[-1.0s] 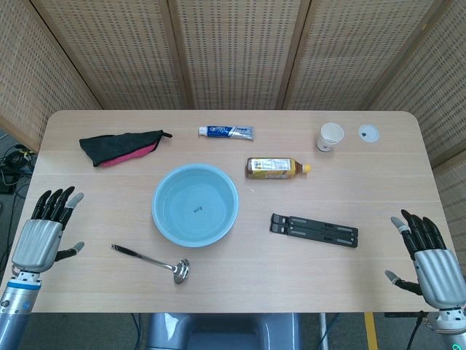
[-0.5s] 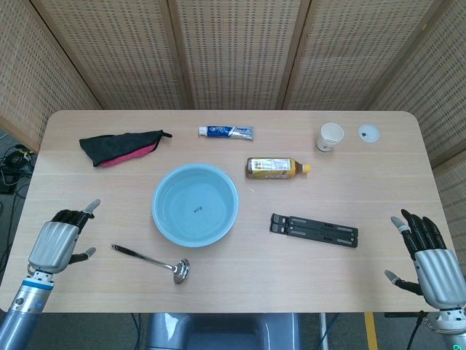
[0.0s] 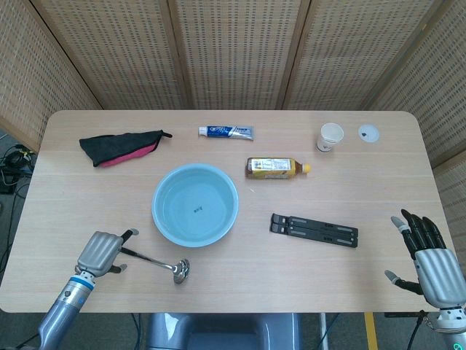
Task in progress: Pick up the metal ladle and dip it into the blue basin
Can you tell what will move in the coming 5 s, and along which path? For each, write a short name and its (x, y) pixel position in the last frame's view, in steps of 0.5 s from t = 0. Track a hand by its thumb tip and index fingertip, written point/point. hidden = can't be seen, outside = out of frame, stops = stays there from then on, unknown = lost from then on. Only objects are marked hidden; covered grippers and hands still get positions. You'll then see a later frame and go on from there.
metal ladle with black handle: (154, 262) (154, 262) (154, 262) (154, 262) (154, 262) (154, 262) (154, 263) (158, 260) (164, 248) (175, 213) (189, 201)
left robot hand: (125, 266)/(138, 233) (130, 263)/(138, 242) (131, 260)/(137, 246) (133, 258)/(137, 249) (133, 257)/(137, 250) (135, 255)/(138, 249) (135, 254)/(138, 249) (135, 249)/(138, 244) (140, 237)/(144, 231) (149, 203)/(152, 195) (163, 192)/(167, 186)
right robot hand: (386, 272)/(392, 218) (387, 271)/(393, 217) (387, 271)/(393, 217) (387, 271)/(393, 217) (387, 271)/(395, 217) (389, 271)/(398, 215) (388, 271)/(396, 216) (387, 271)/(395, 216) (388, 271)/(396, 215) (390, 268)/(399, 214) (392, 265)/(403, 211)

